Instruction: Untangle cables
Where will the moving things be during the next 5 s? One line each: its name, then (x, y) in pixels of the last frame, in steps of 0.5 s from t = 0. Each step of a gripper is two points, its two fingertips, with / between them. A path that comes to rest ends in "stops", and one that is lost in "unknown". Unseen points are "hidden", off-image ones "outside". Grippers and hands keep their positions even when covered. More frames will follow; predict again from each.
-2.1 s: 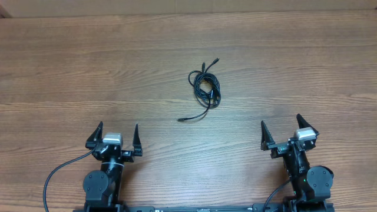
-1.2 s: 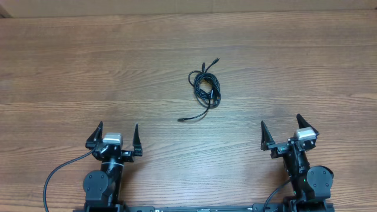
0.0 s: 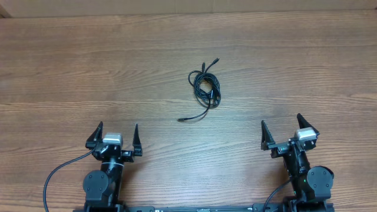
black cable: (205, 92) (205, 92) (205, 92) (205, 92) (205, 92) (205, 92) (205, 92) (205, 92) (205, 92) (199, 99) (193, 107)
black cable: (206, 87) (206, 87) (206, 87) (206, 87) (206, 87) (206, 87) (206, 87) (206, 87) (206, 87) (200, 93) (193, 101)
robot's left gripper: (104, 123)/(136, 125) (103, 125)/(135, 126) (100, 125)/(132, 124) (103, 113)/(136, 111) (110, 115)/(141, 112) (119, 90)/(149, 88) (132, 92)/(161, 92) (135, 93)/(164, 93) (137, 92)/(166, 93) (143, 89)/(171, 90) (166, 92)/(184, 92)
robot's right gripper: (264, 121)/(296, 115) (267, 120)/(299, 118) (272, 114)/(304, 114) (269, 99)/(301, 101) (263, 83)/(294, 84) (244, 75)/(274, 72) (217, 84)/(237, 78) (210, 86)/(225, 82) (214, 88)/(218, 87) (209, 103)/(209, 103) (199, 104)/(199, 104)

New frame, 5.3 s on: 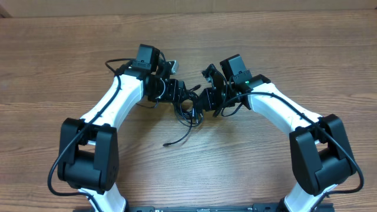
black cable: (188, 112) (189, 105) (189, 104) (189, 103) (186, 93) (182, 78) (191, 83) (192, 83) (198, 85) (214, 91) (229, 97)
black cable: (188, 106) (189, 99) (189, 98) (190, 98) (186, 92) (184, 84) (192, 90) (193, 90) (194, 90) (196, 89) (199, 88)
robot's left gripper: (173, 97)/(188, 97) (170, 99)/(183, 99) (169, 97)/(183, 98) (179, 98)/(180, 98) (163, 95)/(163, 95) (176, 72)/(176, 72) (173, 76)/(173, 76) (179, 77)/(179, 77) (180, 77)/(180, 77) (180, 76)/(180, 76) (171, 72)/(171, 72)
robot's right gripper: (197, 104)/(197, 104) (194, 96)/(194, 96) (193, 95)/(193, 95) (196, 97)/(196, 97) (237, 79)/(237, 79) (234, 71)/(241, 72) (204, 87)/(214, 82) (208, 81)/(217, 78) (211, 85)/(212, 85) (238, 87)/(238, 87) (265, 80)/(273, 82)

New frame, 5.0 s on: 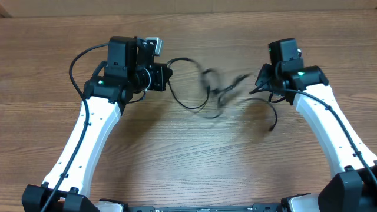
black cable: (230, 97) (207, 98) (224, 103) (236, 109) (230, 118) (227, 115) (227, 115) (227, 115) (225, 115) (224, 114) (231, 110)
black cable: (199, 88) (169, 83) (190, 85) (206, 90) (199, 101) (198, 100) (199, 100) (199, 101) (199, 101) (197, 100) (201, 88)
robot's left gripper: (170, 72)/(170, 72) (177, 52)/(177, 52) (204, 58)/(204, 58) (180, 69)/(191, 71) (175, 75)/(184, 75) (178, 72)/(194, 73) (184, 74)/(199, 75) (197, 79)/(205, 80) (207, 85)/(208, 85) (193, 74)/(193, 74) (146, 58)/(146, 58)
robot's right gripper: (264, 79)/(272, 82) (231, 79)/(250, 80) (211, 78)/(223, 74) (216, 77)/(216, 77) (202, 82)/(202, 82) (199, 84)/(199, 84) (198, 84)/(198, 84) (199, 86)/(199, 86) (199, 85)/(199, 85) (200, 83)/(200, 83) (230, 75)/(230, 75)

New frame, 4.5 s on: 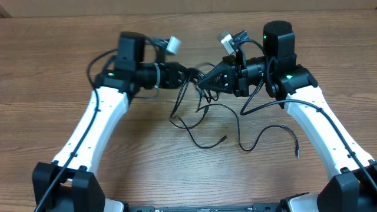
black cable: (224, 114) (231, 110) (249, 105) (246, 109) (236, 113) (231, 113) (229, 113) (224, 114) (222, 118) (222, 121) (223, 122)
black cable: (197, 100) (201, 88) (218, 84) (210, 89) (205, 93) (207, 94) (203, 95) (197, 95) (200, 95) (204, 103) (209, 106)
robot's left gripper: (193, 74)/(193, 74) (146, 58)/(146, 58) (124, 57)/(124, 57) (118, 71)/(137, 61) (155, 77)/(175, 74) (180, 74)/(198, 74) (190, 68)/(204, 72) (196, 54)/(200, 56) (188, 47)/(188, 47) (184, 53)/(186, 54) (151, 81)/(167, 78)
robot's right gripper: (200, 83)/(200, 83) (230, 75)/(230, 75) (272, 76)/(272, 76) (226, 75)/(226, 75) (215, 74)/(215, 74) (212, 69)/(212, 69) (210, 60)/(210, 60) (196, 72)/(196, 72) (237, 76)/(237, 77) (241, 78)/(256, 83) (205, 109)/(219, 101)

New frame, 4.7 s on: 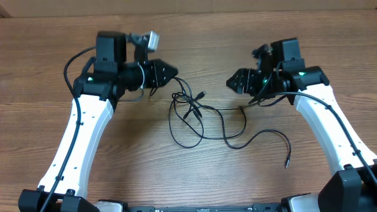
black cable: (223, 122) (223, 122) (223, 122) (223, 122) (223, 119) (223, 115) (223, 114) (223, 117) (224, 115) (221, 118) (220, 120)
black cable: (205, 106) (212, 105) (216, 104) (216, 104) (213, 96) (211, 89) (209, 84) (209, 80) (210, 79) (211, 87) (212, 95)
robot's left gripper: (171, 73)/(175, 73) (147, 82)/(165, 79) (139, 84)/(157, 79) (138, 86)/(158, 80) (139, 87)/(159, 81) (154, 72)/(177, 67) (174, 47)/(191, 49) (175, 68)/(186, 67) (178, 58)/(178, 58) (159, 29)/(165, 31) (161, 82)/(174, 78)
robot's right gripper: (227, 86)/(244, 89) (191, 111)/(203, 100) (188, 103)/(190, 101) (184, 87)/(184, 87) (190, 44)/(190, 44) (172, 45)/(172, 45) (169, 54)/(169, 54) (190, 45)/(190, 45) (199, 51)/(199, 51) (234, 52)/(235, 52) (237, 59)/(253, 59)

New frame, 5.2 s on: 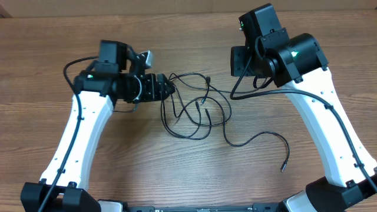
black cable: (219, 120) (219, 120) (218, 119) (215, 114) (209, 106) (206, 104) (201, 104) (197, 105) stops
black cable: (212, 97) (212, 97) (211, 95) (208, 90) (199, 78) (192, 73) (186, 72) (181, 76) (180, 79) stops
robot's left gripper: (156, 92)/(174, 90) (152, 104)/(167, 104) (152, 102)/(168, 102) (163, 97)/(163, 97) (172, 57)/(172, 57) (169, 63)/(169, 63) (151, 55)/(151, 55) (141, 71)/(141, 71) stops
robot's right gripper: (234, 63)/(252, 62) (234, 63)/(252, 62) (229, 64)/(248, 63) (214, 71)/(232, 70) (194, 77)/(209, 74) (189, 73)/(204, 69) (183, 68)/(196, 65) (169, 77)/(181, 75) (152, 90)/(163, 86) (160, 85)/(161, 84) (210, 67)/(210, 67)

